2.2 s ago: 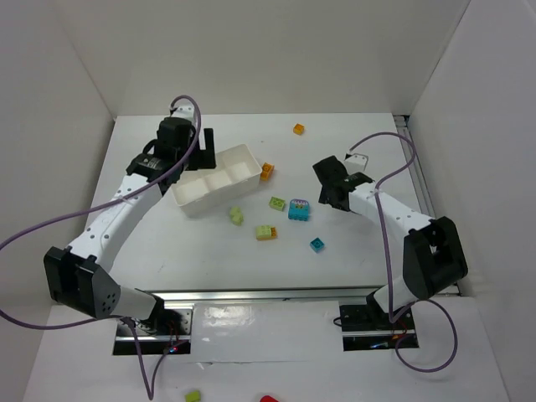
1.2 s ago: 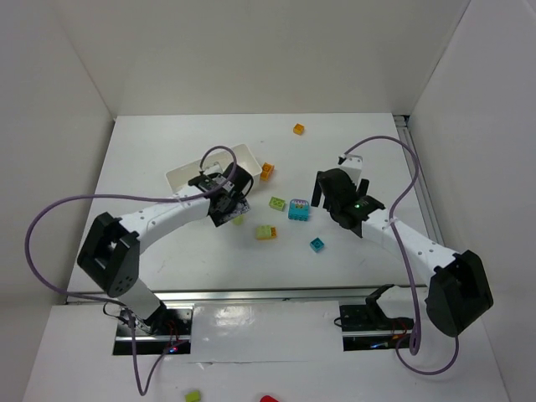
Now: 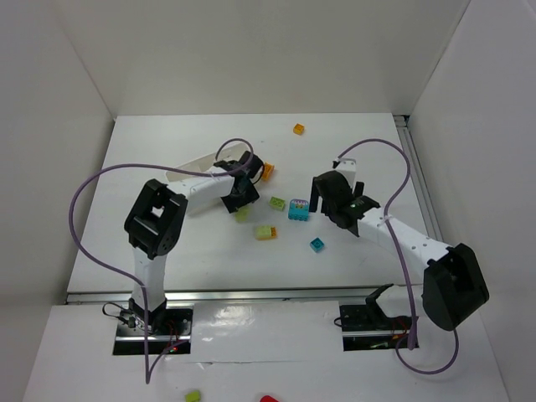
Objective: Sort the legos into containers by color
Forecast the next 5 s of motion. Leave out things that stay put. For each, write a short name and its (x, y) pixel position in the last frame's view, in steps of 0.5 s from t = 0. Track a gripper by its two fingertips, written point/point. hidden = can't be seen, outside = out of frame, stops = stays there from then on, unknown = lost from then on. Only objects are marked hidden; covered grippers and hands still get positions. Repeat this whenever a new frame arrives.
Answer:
pale lime lego brick: (242, 211) (244, 211) (247, 214) (249, 212) (253, 206) (252, 213) (254, 212) (255, 192) (257, 164) stops
pale lime lego brick: (241, 218) (243, 217) (245, 219) (246, 217) (249, 211) (249, 218) (250, 217) (252, 197) (254, 170) stops
robot's left gripper: (236, 210)/(250, 202) (239, 207)/(256, 202) (242, 210)/(255, 208) (245, 205)/(253, 204) (248, 202)/(257, 201) (245, 211)/(261, 210) (249, 214)/(257, 214) (255, 180)/(264, 179) (255, 164)/(263, 160) stops
robot's right gripper: (318, 202)/(347, 205) (317, 204)/(345, 207) (317, 205)/(345, 208) (316, 204)/(344, 207) (315, 204)/(343, 207) (315, 204)/(343, 207) (315, 204)/(343, 207) (296, 195)/(322, 195) (265, 187)/(285, 184) (252, 184)/(268, 181) (250, 170)/(258, 170)

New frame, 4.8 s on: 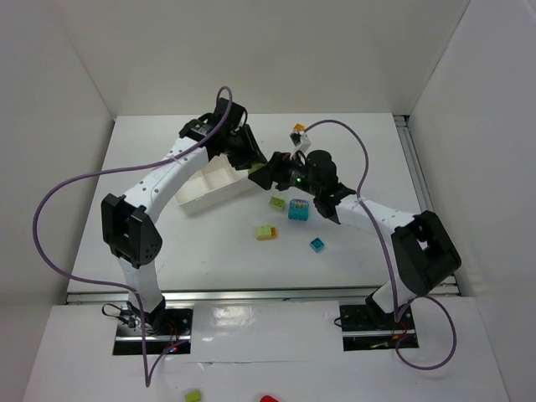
pale lime lego brick: (255, 166) (254, 167) (247, 155) (196, 172) (190, 181) (187, 189) (184, 197) stops
pale lime lego brick: (254, 172) (252, 173) (263, 187) (273, 192) (248, 190) (222, 187) (197, 185) (195, 184) hidden (195, 183) (195, 183)
robot's left gripper: (256, 166)/(264, 162) (254, 166)/(262, 162) (246, 157)/(253, 152) (192, 172)/(201, 167) (180, 181)/(197, 174) (149, 162)/(167, 151) (139, 160)/(158, 147) (185, 172)/(202, 167) (209, 196)/(226, 194) (205, 191)/(223, 189) (156, 183)/(172, 175)
robot's right gripper: (249, 175)/(263, 174) (250, 169)/(257, 169) (260, 184)/(268, 183) (271, 188)/(279, 187) (245, 173)/(254, 171) (206, 180)/(214, 178) (174, 178)/(194, 169) (264, 173)/(284, 170) (271, 204)/(290, 192) (273, 207)/(281, 200) (237, 202)/(245, 195)

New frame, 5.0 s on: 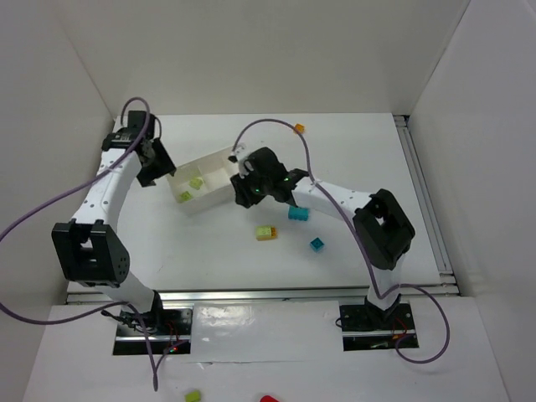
small teal lego brick: (317, 245) (317, 245) (317, 245) (317, 245) (317, 245) (304, 243) hidden hidden hidden (217, 171) hidden
robot's left gripper: (156, 183)/(172, 175) (128, 184)/(144, 170) (134, 184)/(150, 171) (202, 183)/(221, 180) (216, 189)/(235, 188) (217, 189)/(236, 189) (215, 189)/(234, 189) (150, 178)/(168, 169) (145, 195)/(164, 185) (173, 196)/(193, 190) (236, 210)/(258, 218)
robot's right gripper: (237, 202)/(244, 195) (178, 183)/(191, 172) (214, 174)/(236, 162) (298, 210)/(325, 213) (304, 235)/(330, 241) (294, 240)/(315, 242) (299, 239)/(313, 239) (247, 177)/(260, 175) (206, 163)/(225, 160) (238, 166)/(260, 162) (292, 205)/(315, 206)

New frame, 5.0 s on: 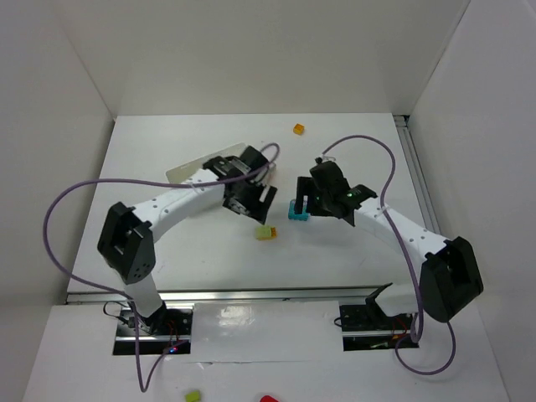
rounded lime lego brick: (264, 232) (264, 232) (262, 234) (267, 219) (272, 203) (274, 181) (269, 172) (238, 158) (190, 180) (193, 190) (195, 190)
long orange lego brick: (268, 234) (268, 234) (266, 236) (272, 220) (278, 202) (281, 180) (282, 174) (286, 170) (251, 148) (238, 161) hidden
robot's left gripper: (241, 213)/(262, 222) (261, 214)/(275, 231) (260, 225)/(270, 241) (265, 230)/(268, 234) (271, 202)/(274, 204) (276, 175)/(277, 175) (274, 173)/(274, 173) (236, 155)/(238, 154) (183, 178)/(189, 175) (171, 188)/(195, 178) (214, 168)/(239, 166)
robot's right gripper: (296, 207)/(319, 209) (335, 209)/(357, 219) (338, 211)/(360, 221) (337, 212)/(360, 221) (309, 194)/(328, 197) (281, 180)/(290, 177) (278, 178)/(280, 177) (286, 175)/(291, 175) (249, 152)/(258, 151) (236, 152)/(257, 149) (277, 162)/(299, 161)

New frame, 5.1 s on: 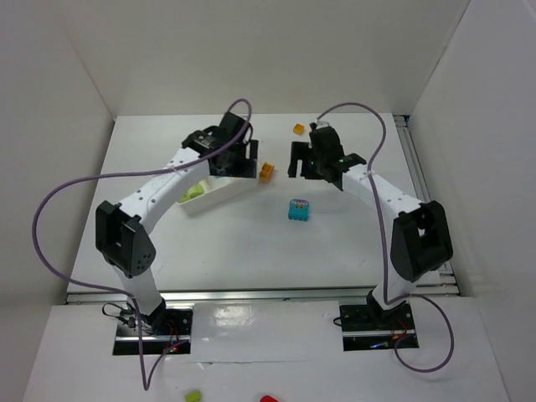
rounded teal printed lego brick: (299, 206) (299, 206) (298, 206) (299, 204) (299, 188) (298, 188) (298, 188) (297, 187) (297, 186) (299, 186) (300, 182)
long teal lego brick: (298, 215) (298, 215) (298, 215) (300, 212) (300, 197) (297, 196) (297, 196) (296, 196) (296, 195) (295, 197) (281, 195)
robot's left gripper: (227, 174)/(252, 175) (241, 183)/(264, 186) (242, 185)/(266, 188) (243, 187)/(266, 191) (265, 221)/(285, 217) (281, 204)/(296, 197) (281, 200)/(295, 194) (287, 197)/(292, 195) (287, 197)/(292, 195) (286, 196)/(291, 195) (279, 206)/(285, 204)
robot's right gripper: (288, 172)/(312, 173) (290, 203)/(314, 206) (283, 204)/(307, 206) (289, 203)/(308, 204) (288, 182)/(307, 187) (286, 182)/(303, 188) (286, 181)/(304, 187) (285, 180)/(302, 186) (286, 180)/(302, 186) (287, 179)/(304, 187) (292, 176)/(308, 184)

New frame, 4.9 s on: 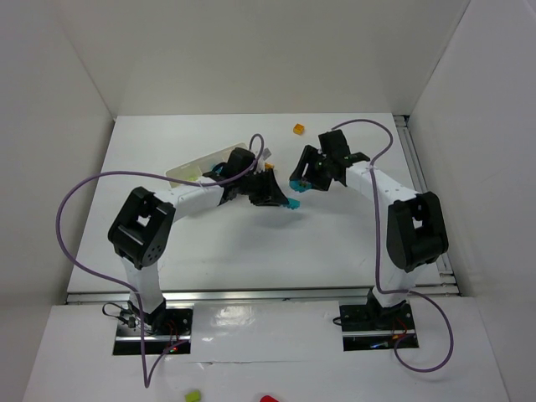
rounded teal printed lego brick: (300, 184) (299, 176) (268, 159) (246, 154) (225, 161) (223, 178) stops
long teal lego brick: (290, 203) (250, 168) (221, 172) (209, 174) stops
robot's left gripper: (280, 204)/(286, 203) (250, 179)/(258, 178) (208, 171)/(216, 169) (194, 168)/(218, 162) (144, 143)/(168, 128) (175, 148)/(198, 138) (214, 150)/(238, 147) (216, 152)/(240, 150) (211, 155)/(235, 153) (211, 155)/(234, 154) (185, 155)/(209, 149)
robot's right gripper: (291, 178)/(308, 186) (292, 170)/(309, 178) (254, 148)/(271, 151) (239, 150)/(257, 152) (208, 160)/(230, 159) (265, 150)/(283, 152) (284, 134)/(306, 141) (288, 129)/(308, 137) (292, 126)/(303, 130) (295, 134)/(304, 137) (243, 137)/(253, 136)

